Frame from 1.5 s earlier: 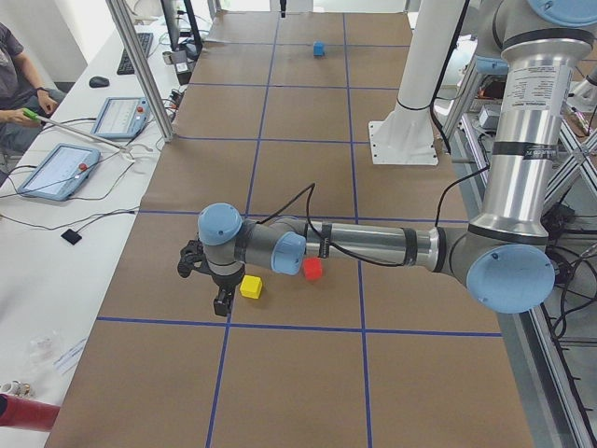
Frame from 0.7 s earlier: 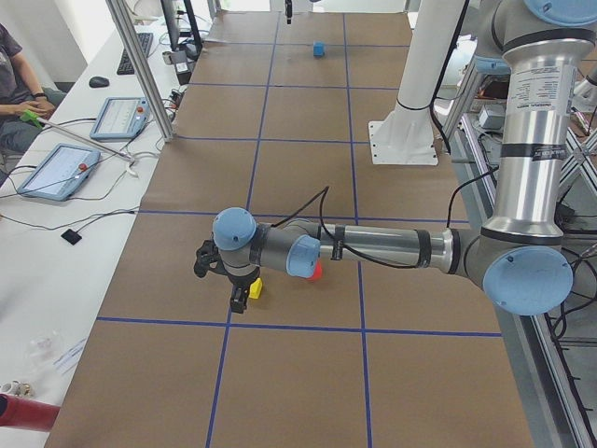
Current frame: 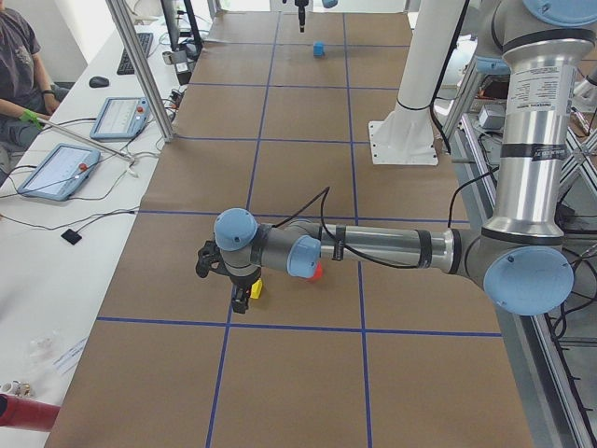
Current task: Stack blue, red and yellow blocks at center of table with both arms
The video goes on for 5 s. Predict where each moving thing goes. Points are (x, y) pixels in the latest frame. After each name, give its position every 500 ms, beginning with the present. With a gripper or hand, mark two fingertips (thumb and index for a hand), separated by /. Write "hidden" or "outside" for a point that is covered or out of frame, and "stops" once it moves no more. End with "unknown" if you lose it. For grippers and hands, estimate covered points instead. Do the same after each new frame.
blue block: (318, 49) (318, 49) (318, 49) (318, 49) (318, 49) (318, 49) (317, 48) (316, 48) (306, 68) (295, 91) (283, 115)
hand on the left: (41, 115)/(46, 122) (46, 112)/(49, 119) (50, 110)/(52, 116) outside outside outside outside outside outside outside (58, 97)/(63, 104)
hand on the right: (49, 109)/(54, 114) outside outside outside outside outside outside outside outside outside (56, 93)/(63, 98)
robot's right gripper: (304, 34)/(303, 27) (310, 39)/(312, 32) (315, 44)/(317, 37) (317, 48)/(319, 41) (318, 51)/(320, 43) (319, 53)/(320, 45) (320, 54)/(321, 47) (318, 54)/(318, 49) (300, 56)/(300, 52) (287, 81)/(288, 75) (282, 122)/(284, 116)

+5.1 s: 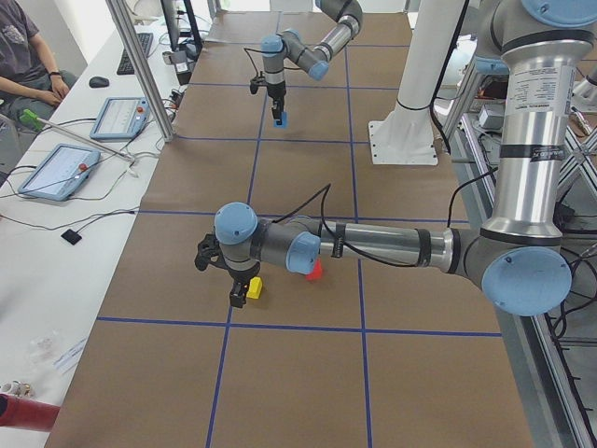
blue block: (281, 119) (282, 126) (283, 132) stops
hand on the left: (58, 97)/(63, 104) (59, 98)/(63, 104) (60, 99)/(63, 105) (60, 99)/(64, 105) (61, 98)/(65, 104) (66, 89)/(71, 95) (71, 79)/(77, 85) (65, 90)/(67, 98) (57, 105)/(55, 114) stops
hand on the right: (56, 93)/(63, 98) (54, 85)/(61, 91) (53, 76)/(59, 84) (59, 80)/(61, 87) (67, 84)/(64, 90) (70, 80)/(71, 85) (74, 76)/(77, 81) stops
robot's left gripper: (242, 301)/(253, 271) (242, 301)/(253, 271) (242, 301)/(253, 271) (242, 301)/(253, 271) (242, 301)/(253, 271) (244, 300)/(254, 270) (262, 285)/(264, 258) (300, 276)/(293, 252) (317, 278)/(310, 255) stops
robot's right gripper: (281, 127)/(283, 121) (282, 137)/(284, 130) (284, 140)/(286, 133) (285, 141)/(287, 134) (285, 142)/(287, 134) (284, 141)/(286, 128) (282, 115)/(285, 105) (282, 106)/(286, 97) stops

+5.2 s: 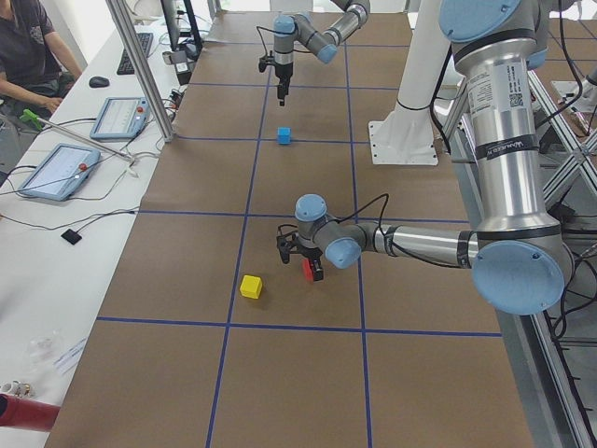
red block: (312, 269) (312, 267) (303, 234) (290, 181) (278, 141) (269, 120) (278, 121) (280, 122) stops
hand on the left: (61, 101)/(58, 110) (87, 90)/(92, 90) (97, 86)/(106, 83) (97, 87)/(106, 84) (104, 75)/(113, 71) (121, 47)/(129, 42) (119, 47)/(125, 40) (108, 57)/(114, 55) (97, 68)/(102, 71) (88, 78)/(93, 83) (92, 78)/(98, 84)
hand on the right: (75, 79)/(78, 82) (90, 78)/(99, 81) (95, 78)/(108, 81) (96, 78)/(108, 82) (91, 76)/(100, 80) (79, 72)/(83, 76) (79, 71)/(83, 75) (82, 72)/(87, 75) (84, 72)/(90, 75) (86, 73)/(94, 75) (89, 74)/(97, 75)
robot's left gripper: (315, 279)/(310, 258) (315, 280)/(311, 262) (309, 256)/(307, 243) (289, 189)/(288, 178) (276, 142)/(278, 133) (269, 129)/(272, 121) (278, 131)/(280, 123) (279, 131)/(280, 124) (281, 131)/(282, 123) stops
robot's right gripper: (284, 107)/(287, 97) (284, 107)/(288, 97) (284, 105)/(287, 95) (282, 90)/(285, 80) (283, 73)/(285, 63) (285, 61)/(288, 52) stops

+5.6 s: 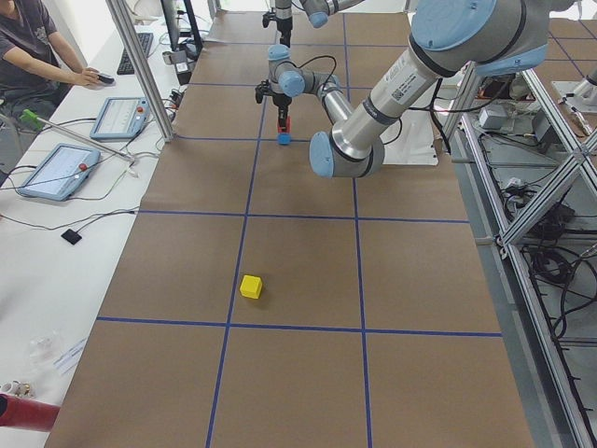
robot's left gripper: (284, 133)/(285, 125) (284, 132)/(286, 125) (284, 133)/(285, 125) (284, 133)/(285, 125) (284, 133)/(285, 125) (283, 133)/(285, 125) (283, 133)/(284, 126) (283, 134)/(284, 125) (282, 133)/(284, 120) (277, 128)/(280, 114) (250, 178)/(260, 162)

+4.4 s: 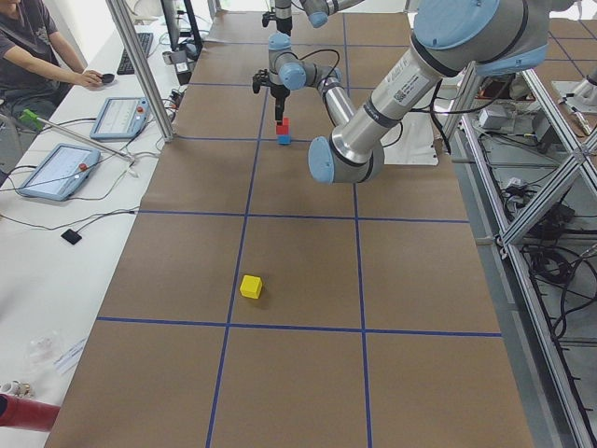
yellow block: (251, 287) (251, 287) (251, 287) (251, 287) (251, 287) (251, 287) (249, 276) (247, 262) (244, 248) (257, 190) (275, 123)
black computer mouse: (104, 78) (101, 76) (98, 73) (94, 71) (97, 75) (99, 78) stops
robot's left gripper: (279, 126)/(282, 112) (257, 165)/(265, 149) (231, 244)/(245, 225) (236, 297)/(250, 274) (240, 299)/(250, 275) (241, 297)/(249, 273) (244, 298)/(252, 273) (247, 298)/(254, 276) (245, 274)/(249, 260) (249, 185)/(251, 173) (274, 130)/(275, 120)

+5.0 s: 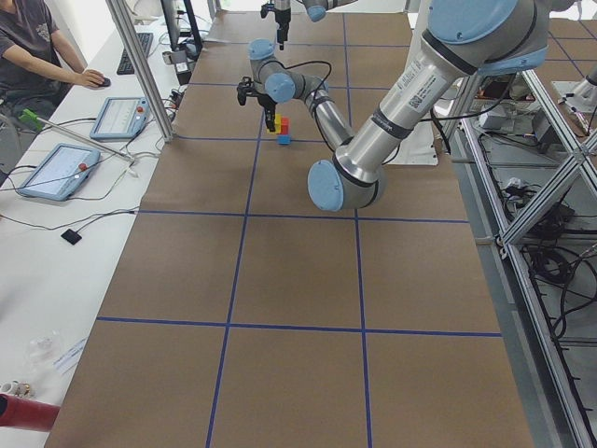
yellow block: (274, 123) (279, 116) (284, 110) (283, 112) stops
robot's left gripper: (272, 133)/(273, 123) (283, 118)/(283, 109) (283, 119)/(283, 111) stops

